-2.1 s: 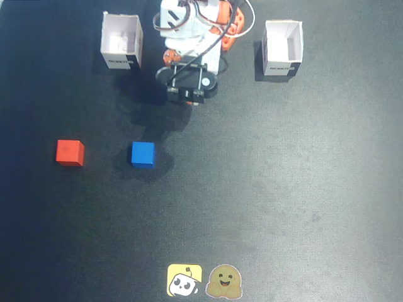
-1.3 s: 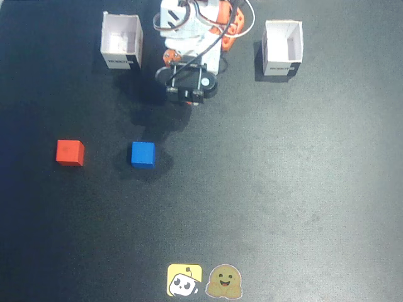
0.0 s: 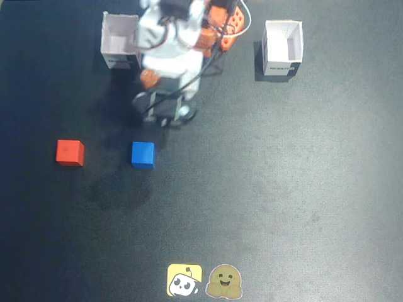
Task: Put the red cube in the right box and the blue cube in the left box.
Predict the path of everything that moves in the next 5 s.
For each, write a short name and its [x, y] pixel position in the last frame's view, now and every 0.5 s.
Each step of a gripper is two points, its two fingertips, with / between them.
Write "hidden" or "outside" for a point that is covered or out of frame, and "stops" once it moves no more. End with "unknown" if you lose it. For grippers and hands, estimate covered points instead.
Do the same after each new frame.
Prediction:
red cube: [70, 153] [70, 153] hidden hidden hidden hidden hidden hidden hidden hidden [75, 75]
gripper: [172, 117]/[172, 117] [140, 137]/[138, 137] [114, 148]/[103, 145] [92, 156]/[75, 151] [86, 157]/[64, 152] [77, 155]/[55, 149] [76, 158]/[51, 153] [77, 163]/[55, 158] [81, 153]/[62, 148] [85, 126]/[65, 120] [79, 86]/[63, 74]

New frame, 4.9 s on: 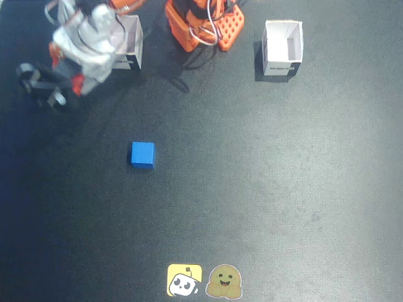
red cube: [76, 82] [78, 50] [94, 35] [109, 26] [115, 35] [117, 50] hidden [117, 50] hidden hidden hidden
gripper: [81, 95]/[64, 84] [84, 59]/[72, 43] [102, 50]/[94, 33] [115, 37]/[112, 20] [117, 36]/[115, 17] [110, 42]/[109, 40] [144, 82]/[144, 82] [168, 93]/[168, 93] [135, 118]/[135, 118] [131, 144]/[126, 143] [141, 160]/[124, 157]

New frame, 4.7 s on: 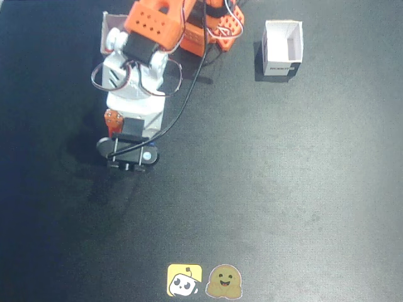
blue cube: [143, 155] hidden [143, 155] [146, 155] hidden hidden [138, 131] [106, 95] [93, 74] [90, 85] hidden
gripper: [135, 152]/[124, 150] [144, 162]/[126, 159] [151, 169]/[129, 165] [156, 168]/[134, 163] [161, 164]/[140, 160] [162, 162]/[145, 158] [146, 146]/[130, 141] [111, 109]/[95, 100] [97, 75]/[84, 62] [103, 101]/[89, 91] [183, 124]/[165, 121]

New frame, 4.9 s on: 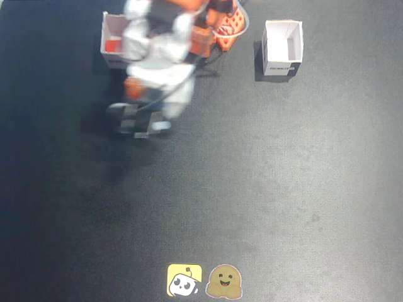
blue cube: hidden hidden [258, 70] [288, 54] [302, 35] [297, 32] [288, 39] [281, 45] stops
gripper: [165, 126]/[147, 121] [230, 109]/[212, 111] [258, 80]/[241, 87] [297, 52]/[285, 65] [299, 25]/[292, 40] [297, 24]/[290, 38] [293, 26]/[286, 40] [295, 25]/[286, 43] [286, 55]/[286, 55] [223, 93]/[223, 93] [206, 104]/[206, 104]

